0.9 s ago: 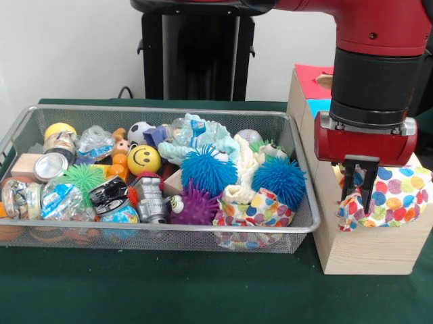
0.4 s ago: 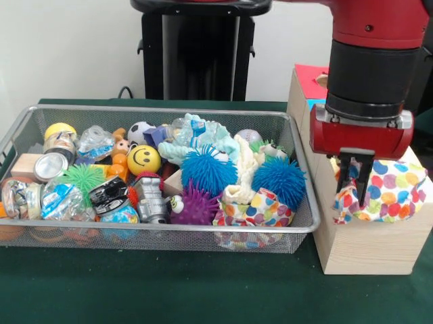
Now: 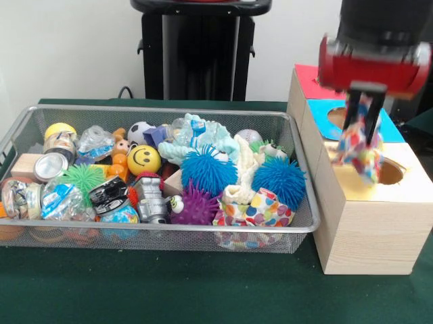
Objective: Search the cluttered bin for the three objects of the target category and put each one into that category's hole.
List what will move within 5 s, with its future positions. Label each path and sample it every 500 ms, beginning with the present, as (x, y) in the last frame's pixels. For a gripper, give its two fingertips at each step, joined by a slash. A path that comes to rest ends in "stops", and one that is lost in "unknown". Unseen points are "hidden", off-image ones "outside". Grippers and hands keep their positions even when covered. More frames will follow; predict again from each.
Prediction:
colorful polka-dot cloth: (359, 142) (388, 78) (412, 74) (409, 92) (401, 108) (393, 130) (392, 158) (387, 173) (384, 177) (392, 172) (396, 153)
gripper: (350, 140)/(350, 140) (385, 72)/(385, 72) (411, 75)/(411, 75) (409, 93)/(409, 93) (399, 110)/(399, 110) (391, 133)/(391, 133) (375, 168)/(375, 168) (357, 193)/(357, 193) (358, 197)/(358, 197) (367, 187)/(367, 187) (378, 158)/(378, 158)

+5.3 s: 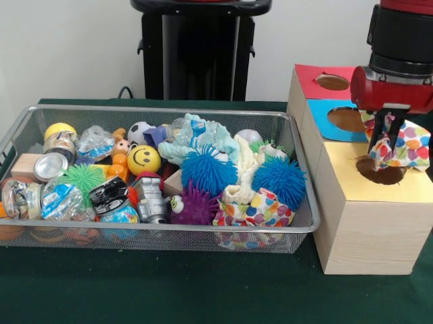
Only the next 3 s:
colorful polka-dot cloth: (398, 142) (396, 154) (397, 168) (396, 180) (396, 186) stops
gripper: (375, 157)/(375, 157) (365, 173)/(365, 173) (362, 191)/(362, 191) (359, 208)/(359, 208) (363, 222)/(363, 222) stops

